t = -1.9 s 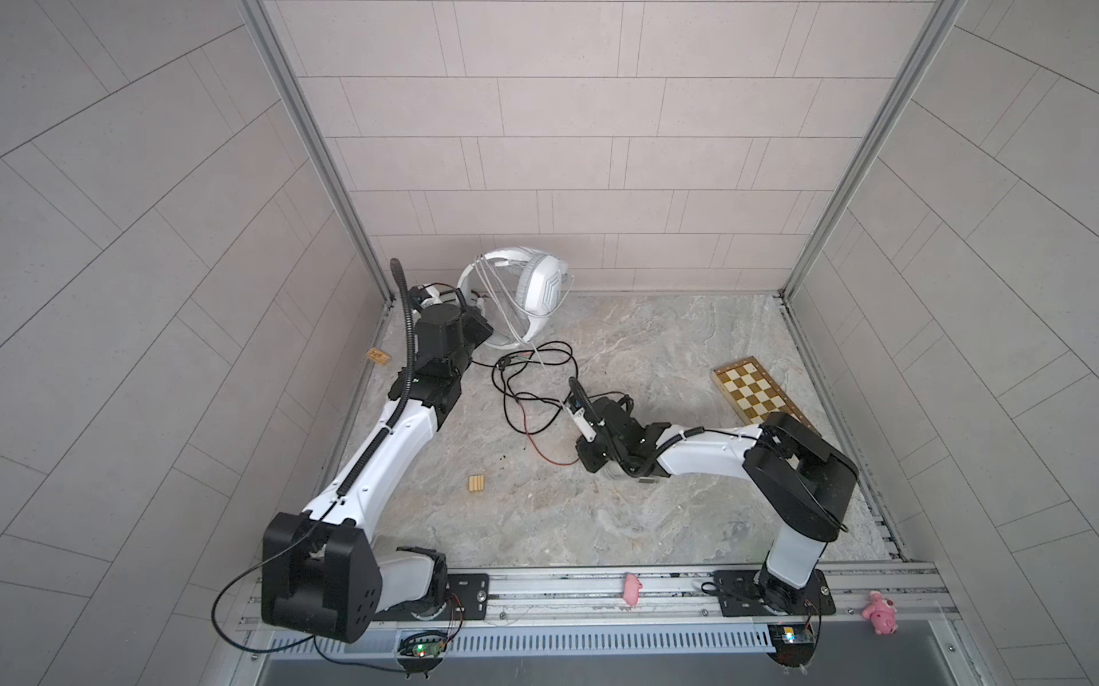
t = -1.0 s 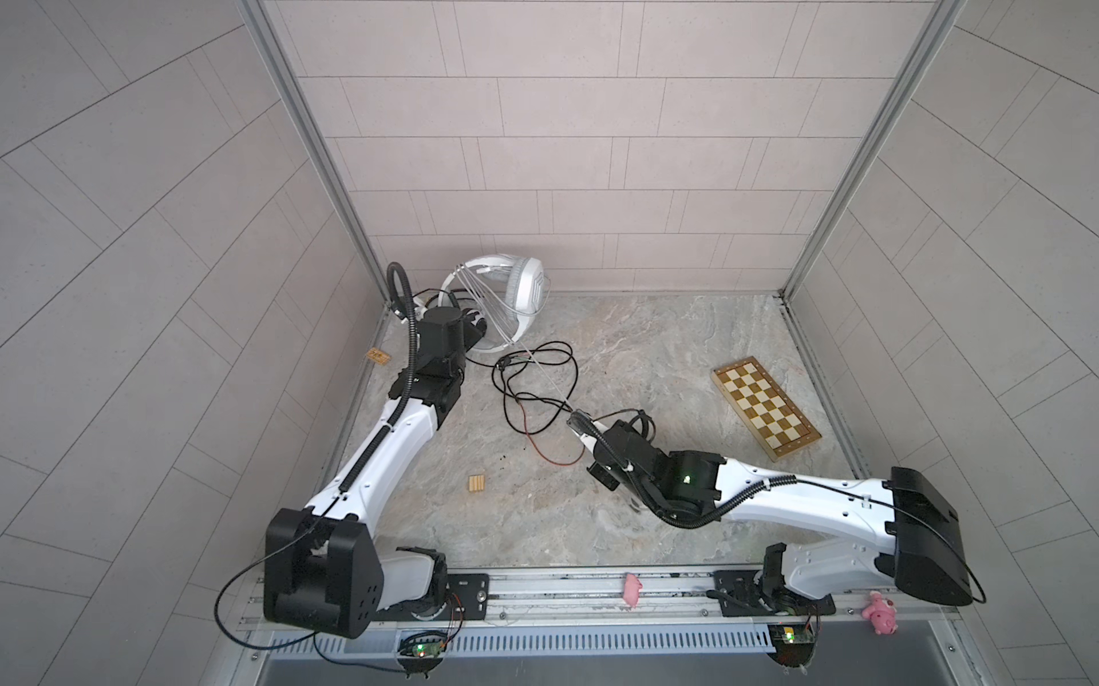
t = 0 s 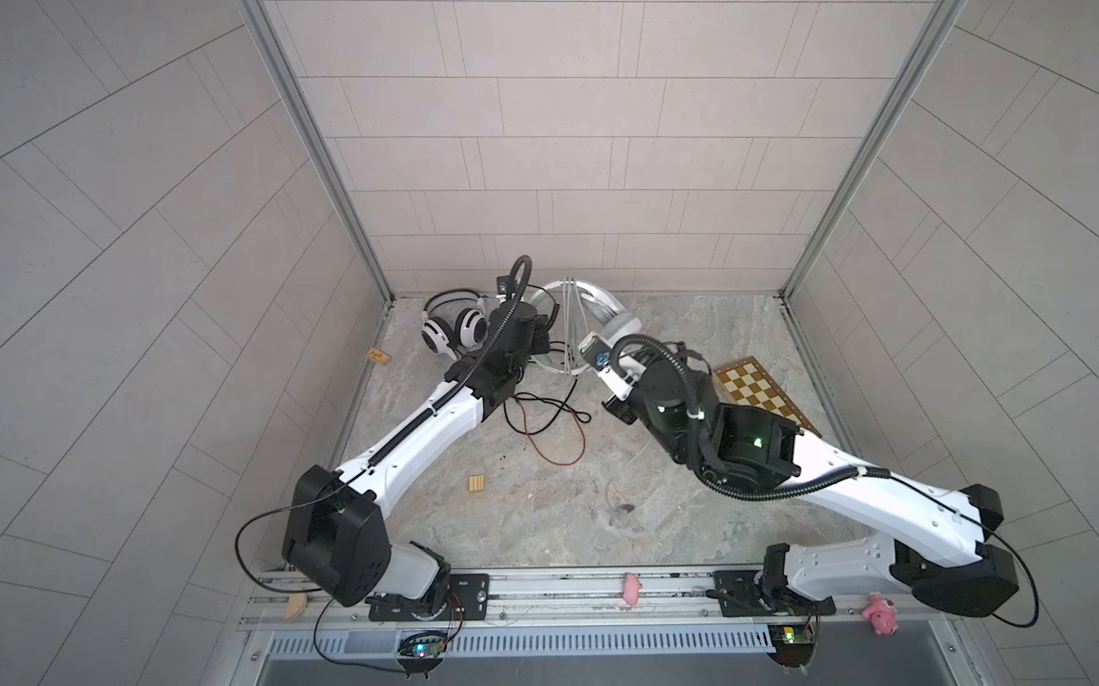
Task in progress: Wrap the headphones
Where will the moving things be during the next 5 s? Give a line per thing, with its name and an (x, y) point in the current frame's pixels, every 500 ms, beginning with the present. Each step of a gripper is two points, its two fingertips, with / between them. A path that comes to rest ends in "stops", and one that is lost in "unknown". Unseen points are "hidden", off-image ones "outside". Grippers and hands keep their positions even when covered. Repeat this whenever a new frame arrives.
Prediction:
white headphones: (587, 326) (609, 348) (628, 364) (637, 368) (640, 375) (640, 377) (638, 374) (643, 378) (646, 367) (642, 355) (623, 336)
left gripper: (541, 334)/(548, 341) (559, 344)/(564, 352) (575, 351)/(578, 360) (587, 349)/(586, 359) (592, 350)/(590, 360) (594, 349)/(591, 360) (595, 345)/(593, 356) (605, 342)/(602, 352) (604, 327)/(603, 338) (597, 317)/(595, 327) (576, 310)/(576, 319)
right gripper: (604, 384)/(610, 381) (608, 346)/(614, 342) (615, 315)/(620, 312) (631, 310)/(636, 308) (646, 313)/(652, 311) (654, 313)/(659, 311) (656, 312)/(661, 311) (653, 324)/(658, 322) (645, 339)/(651, 336) (623, 352)/(628, 348) (609, 377)/(614, 373)

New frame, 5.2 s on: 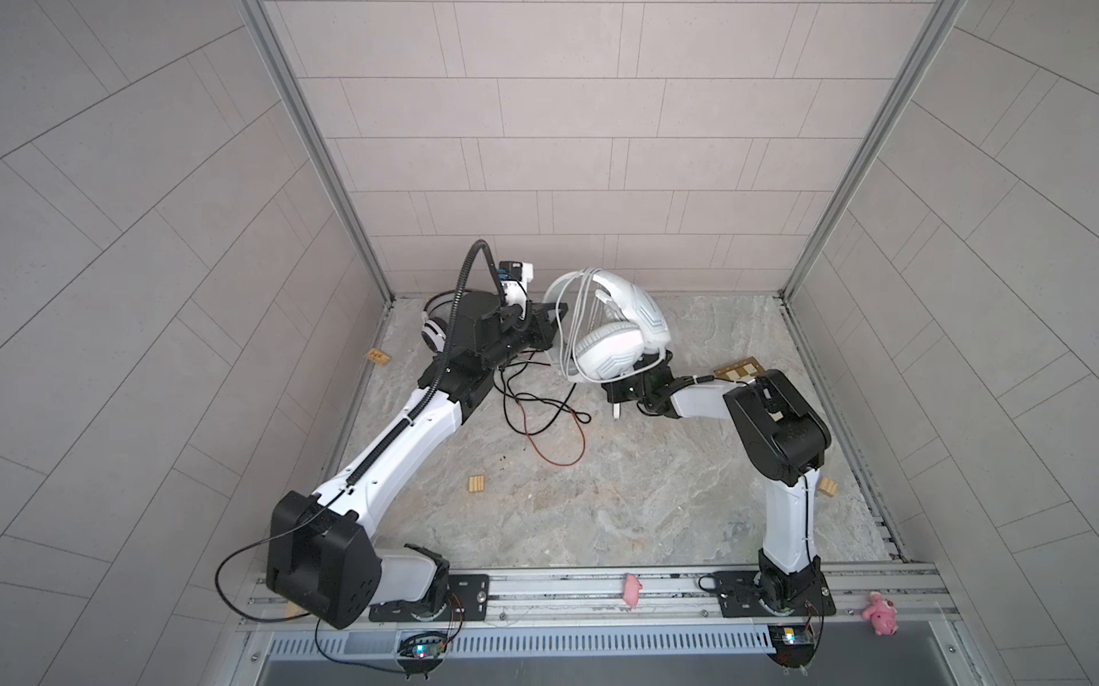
white headphones: (611, 326) (560, 311) (517, 299) (508, 303) (506, 305) (535, 312) (618, 359) (635, 373) (637, 385) (629, 382) (625, 373)
left gripper: (563, 307)/(563, 316) (511, 311)/(516, 318) (467, 315)/(476, 321) (461, 318)/(469, 325) (459, 322)/(468, 329) (487, 323)/(495, 330) (571, 355)/(577, 363) (588, 355)/(587, 365) (594, 355)/(590, 365) (587, 356)/(586, 366) (582, 356)/(584, 364)
right gripper: (606, 391)/(611, 388) (569, 412)/(574, 409) (543, 430)/(548, 426) (559, 442)/(564, 439) (559, 471)/(564, 467) (584, 443)/(589, 440) (648, 370)/(653, 367) (659, 343)/(664, 339) (656, 330)/(660, 325) (660, 357)/(663, 349) (675, 394)/(677, 384)

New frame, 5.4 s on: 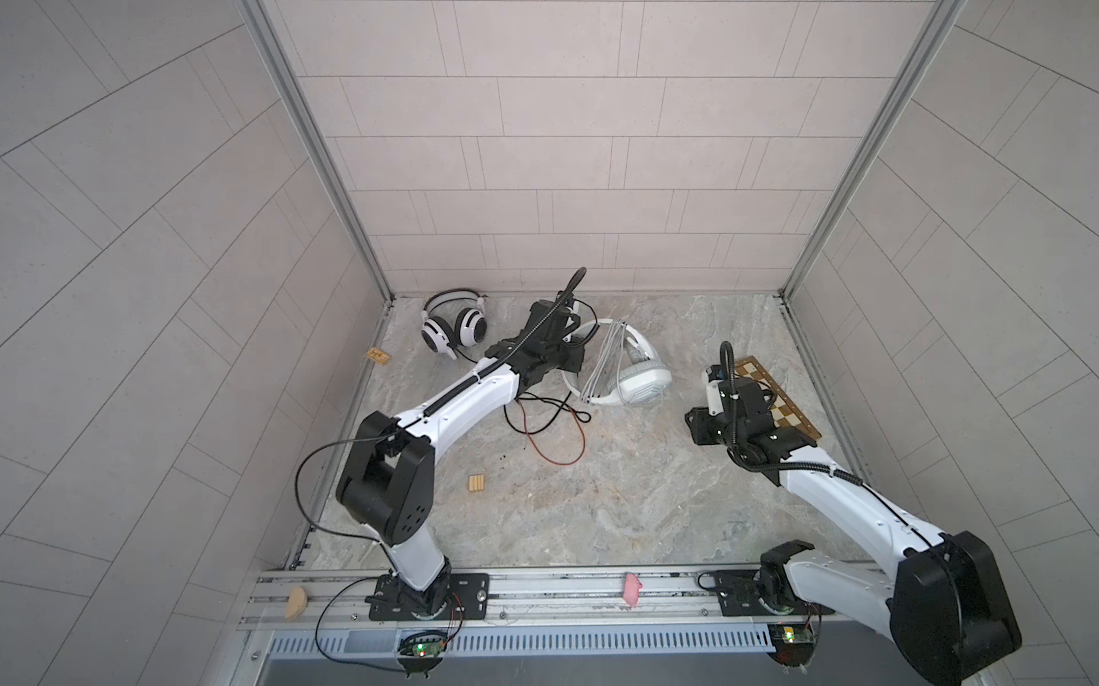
white headphones: (622, 365) (656, 367) (663, 340) stops
left gripper: (577, 355)/(582, 362) (613, 355)/(623, 358) (622, 340)/(632, 341) (618, 343)/(632, 345) (613, 341)/(628, 343) (568, 330)/(584, 331) (455, 315)/(472, 312) (439, 323)/(454, 317) (444, 331)/(457, 323) (446, 332)/(459, 326) (450, 345)/(463, 338)
right gripper: (687, 424)/(689, 412) (694, 442)/(695, 430) (701, 437)/(704, 424) (701, 437)/(704, 424) (701, 437)/(704, 424) (697, 439)/(700, 425) (679, 448)/(682, 434) (665, 448)/(669, 435) (658, 448)/(663, 434) stops

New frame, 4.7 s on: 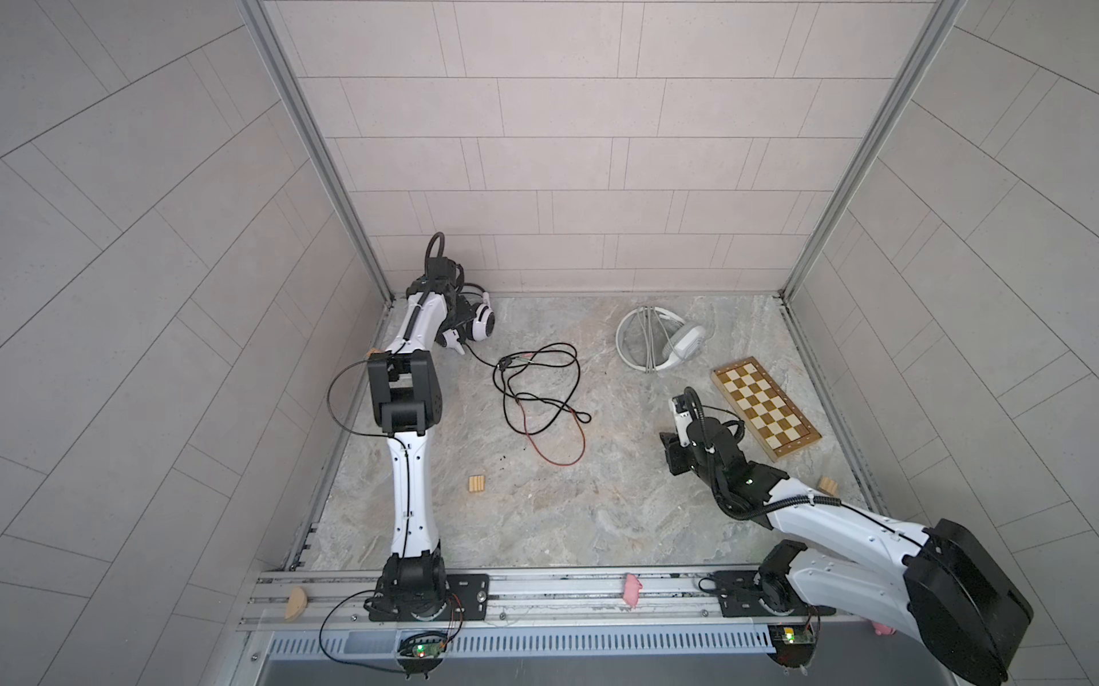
black-and-white headphones: (464, 319) (476, 340) (521, 315) (551, 324) (564, 327) (577, 334) (588, 348) (595, 364) (601, 381) (585, 362) (563, 333)
left gripper: (446, 333)/(460, 328) (452, 353)/(465, 345) (487, 350)/(501, 338) (517, 362)/(531, 351) (533, 365)/(546, 354) (551, 365)/(561, 352) (557, 363)/(565, 350) (557, 358)/(565, 349) (558, 354)/(565, 347) (536, 341)/(542, 335) (509, 327)/(514, 320)
right gripper: (659, 444)/(665, 430) (651, 446)/(656, 432) (583, 381)/(585, 369) (563, 346)/(565, 332) (582, 337)/(584, 324) (597, 331)/(600, 319) (603, 336)/(608, 325) (605, 345)/(611, 336) (606, 353)/(614, 346) (607, 370)/(613, 362) (609, 389)/(610, 378)

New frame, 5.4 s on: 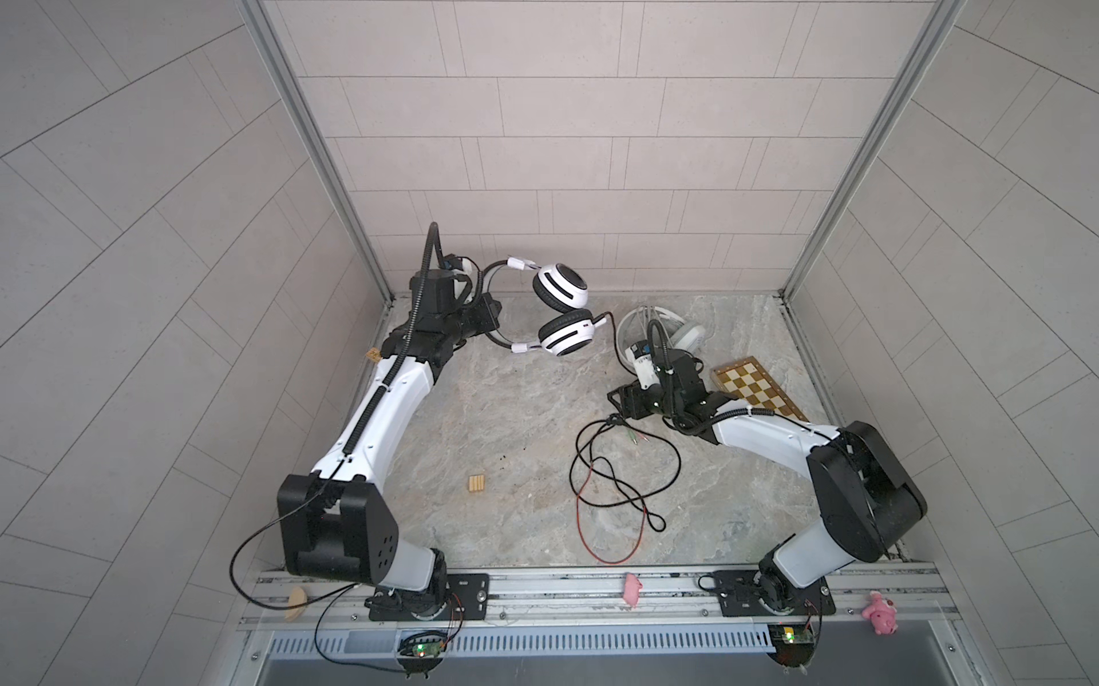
black-and-white headphones: (544, 309) (522, 292) (505, 279) (496, 274) (491, 273) (499, 278) (516, 290) (533, 301) (546, 312) (553, 319) (556, 325)
left gripper: (486, 314)/(489, 307) (467, 307)/(468, 299) (454, 302)/(454, 293) (448, 301)/(448, 292) (446, 302)/(446, 293) (452, 305)/(452, 297) (464, 313)/(464, 304) (475, 320)/(477, 311) (486, 325)/(488, 317) (493, 329)/(495, 320) (495, 331)/(496, 322)
right gripper: (610, 405)/(608, 393) (614, 405)/(612, 392) (596, 401)/(596, 387) (583, 395)/(582, 382) (580, 395)/(577, 384) (571, 390)/(570, 383) (587, 378)/(588, 372) (603, 366)/(607, 362) (584, 370)/(590, 367) (578, 367)/(583, 363) (611, 340)/(616, 337)

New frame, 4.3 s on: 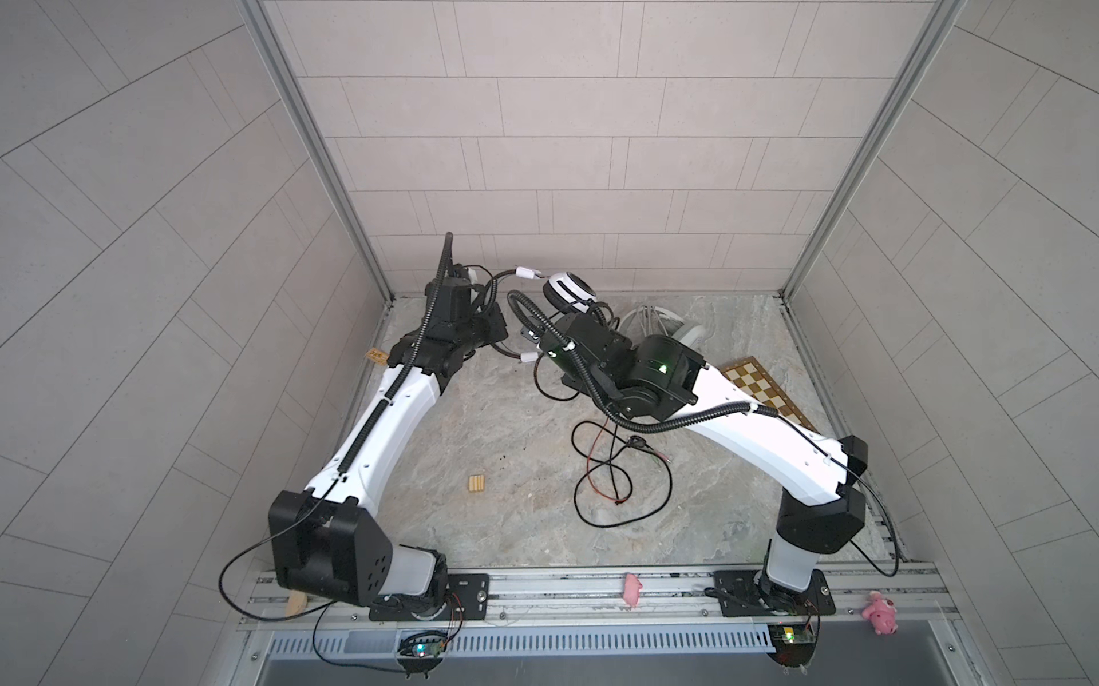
black-and-white headphones: (553, 317) (554, 322) (572, 333) (579, 340) (587, 341) (591, 338) (578, 329) (537, 301) (505, 293) (477, 296) (490, 309)
left gripper: (493, 328)/(495, 319) (493, 330)/(495, 322) (512, 331)/(513, 322) (523, 330)/(525, 321) (532, 326)/(534, 318) (537, 322)/(539, 314) (527, 319)/(529, 310) (489, 311)/(489, 303) (457, 316)/(457, 307) (429, 327)/(430, 318) (436, 333)/(439, 325)
right gripper: (563, 377)/(568, 374) (599, 350)/(604, 347) (606, 329)/(611, 326) (611, 322)/(616, 319) (620, 325)/(625, 322) (626, 341)/(631, 337) (613, 365)/(618, 361) (587, 402)/(591, 398) (575, 427)/(579, 423) (569, 445)/(574, 442) (571, 443)/(576, 439)

